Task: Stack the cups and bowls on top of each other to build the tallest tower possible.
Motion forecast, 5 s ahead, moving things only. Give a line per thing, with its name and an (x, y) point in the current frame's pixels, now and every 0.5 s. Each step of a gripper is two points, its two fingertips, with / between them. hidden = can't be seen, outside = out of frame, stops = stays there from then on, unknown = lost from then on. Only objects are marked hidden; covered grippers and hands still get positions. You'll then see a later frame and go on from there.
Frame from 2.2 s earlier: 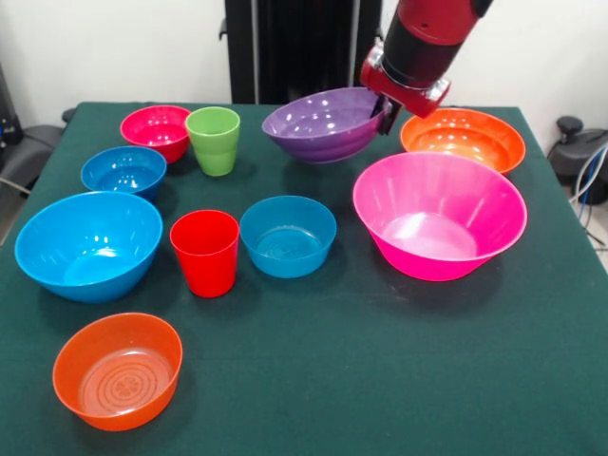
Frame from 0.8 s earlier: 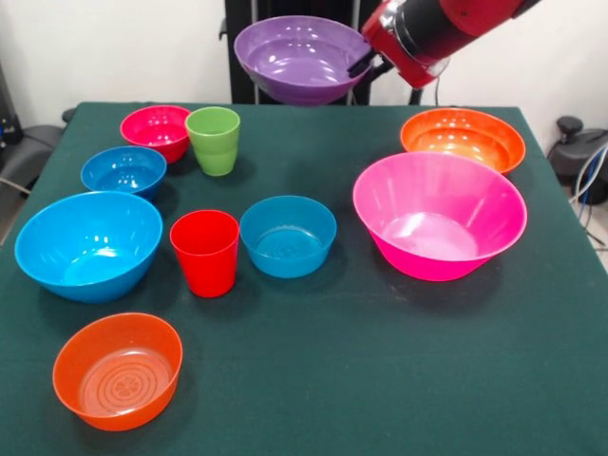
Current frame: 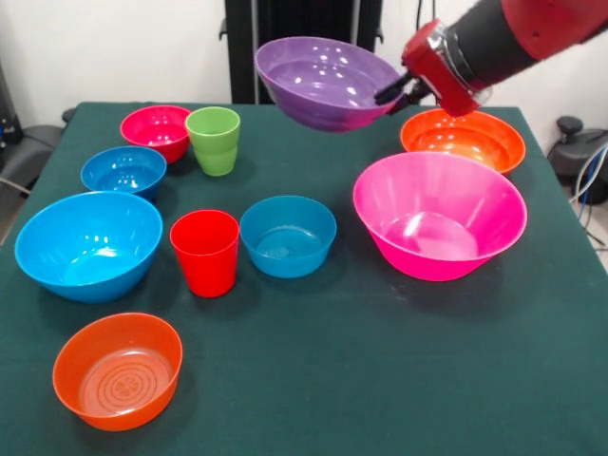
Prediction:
purple bowl: (328, 84) (341, 120) (334, 158) (288, 183) (276, 208) (271, 249) (202, 305) (148, 339) (157, 337) (179, 330) (170, 322)
gripper: (381, 106)/(381, 106) (397, 144)/(397, 144) (395, 187)/(395, 187) (353, 216)/(353, 216) (345, 233)/(345, 233) (356, 265)/(356, 265) (296, 322)/(296, 322) (235, 348)/(235, 348) (254, 348)/(254, 348) (274, 334)/(274, 334) (268, 328)/(268, 328)

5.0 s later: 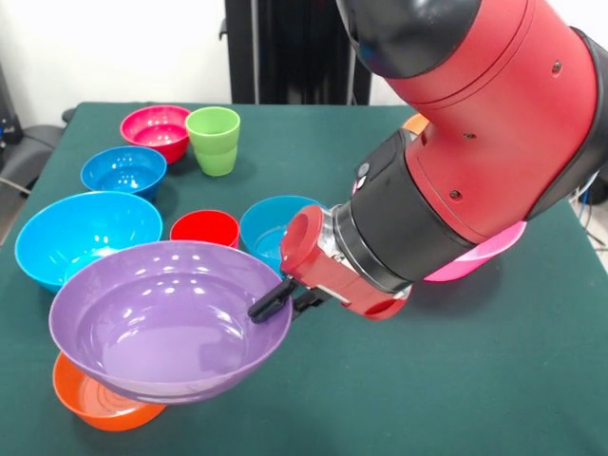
purple bowl: (170, 322) (163, 328) (159, 335) (155, 341) (144, 346) (128, 342) (112, 334) (102, 330) (109, 339) (120, 341) (124, 336)
gripper: (268, 328)/(268, 328) (262, 334)/(262, 334) (261, 339)/(261, 339) (258, 347)/(258, 347) (250, 351)/(250, 351) (233, 348)/(233, 348) (214, 343)/(214, 343) (204, 339)/(204, 339) (204, 347)/(204, 347) (214, 354)/(214, 354) (217, 341)/(217, 341)

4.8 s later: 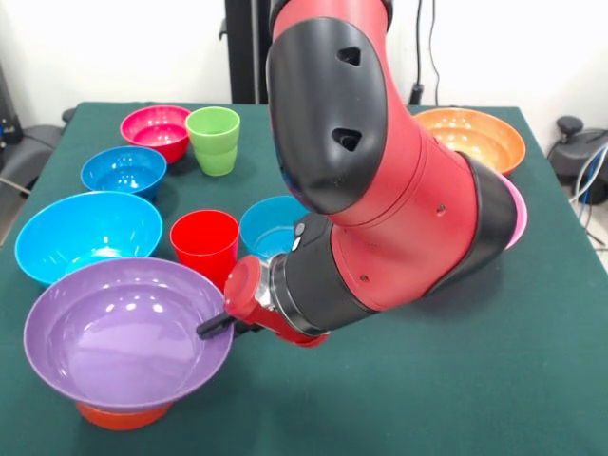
purple bowl: (128, 334) (118, 337) (112, 339) (109, 339) (107, 345) (104, 357) (104, 362) (101, 364) (99, 363) (101, 362) (105, 362)
gripper: (218, 344)/(218, 344) (209, 341)/(209, 341) (204, 342)/(204, 342) (203, 341)/(203, 341) (201, 348)/(201, 348) (199, 363)/(199, 363) (200, 366)/(200, 366) (196, 366)/(196, 366) (196, 365)/(196, 365) (197, 364)/(197, 364) (203, 363)/(203, 363)

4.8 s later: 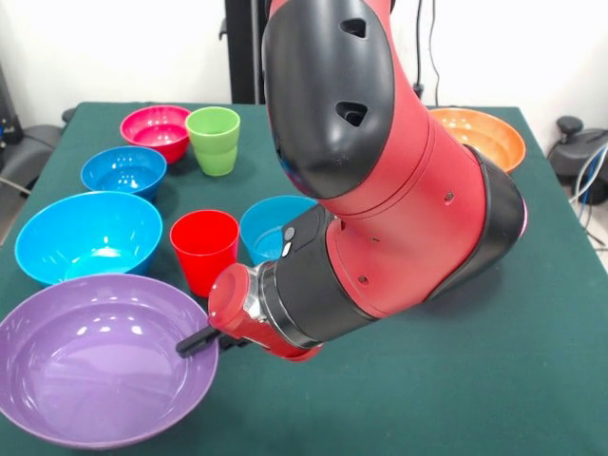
purple bowl: (104, 362) (108, 361) (110, 387) (130, 418) (144, 427) (141, 427) (116, 402) (102, 366) (102, 355) (103, 360) (95, 348)
gripper: (200, 364)/(200, 364) (205, 363)/(205, 363) (207, 363)/(200, 360) (216, 366)/(181, 353) (217, 366)/(182, 353) (219, 366)/(185, 353) (205, 363)/(205, 363) (208, 368)/(208, 368) (207, 368)/(207, 368) (213, 366)/(213, 366) (207, 349)/(207, 349)

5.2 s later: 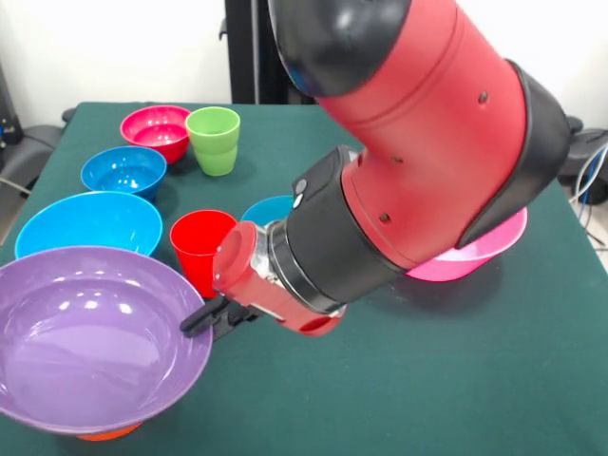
purple bowl: (90, 340) (85, 351) (86, 347) (88, 338) (91, 343) (95, 356) (99, 367) (100, 370) (99, 371) (96, 371) (94, 372)
gripper: (203, 343)/(203, 343) (203, 349)/(203, 349) (200, 347)/(200, 347) (196, 337)/(196, 337) (198, 338)/(198, 338) (205, 348)/(205, 348) (211, 363)/(211, 363) (212, 366)/(212, 366) (211, 366)/(211, 366) (207, 366)/(207, 366) (206, 366)/(206, 366)

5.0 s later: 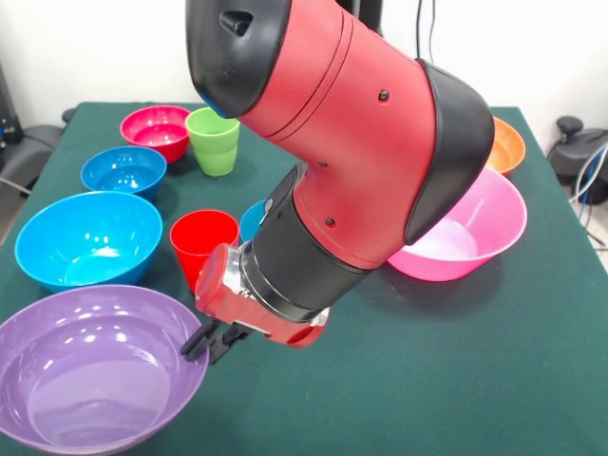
purple bowl: (94, 371) (92, 376) (92, 377) (91, 376) (87, 375) (87, 377) (87, 379) (87, 378) (82, 373) (76, 370) (71, 366)
gripper: (206, 366)/(206, 366) (207, 370)/(207, 370) (208, 371)/(208, 371) (206, 371)/(206, 371) (204, 370)/(204, 370) (204, 372)/(204, 372) (204, 373)/(204, 373) (206, 373)/(206, 373) (203, 368)/(203, 368) (195, 364)/(195, 364) (191, 362)/(191, 362)

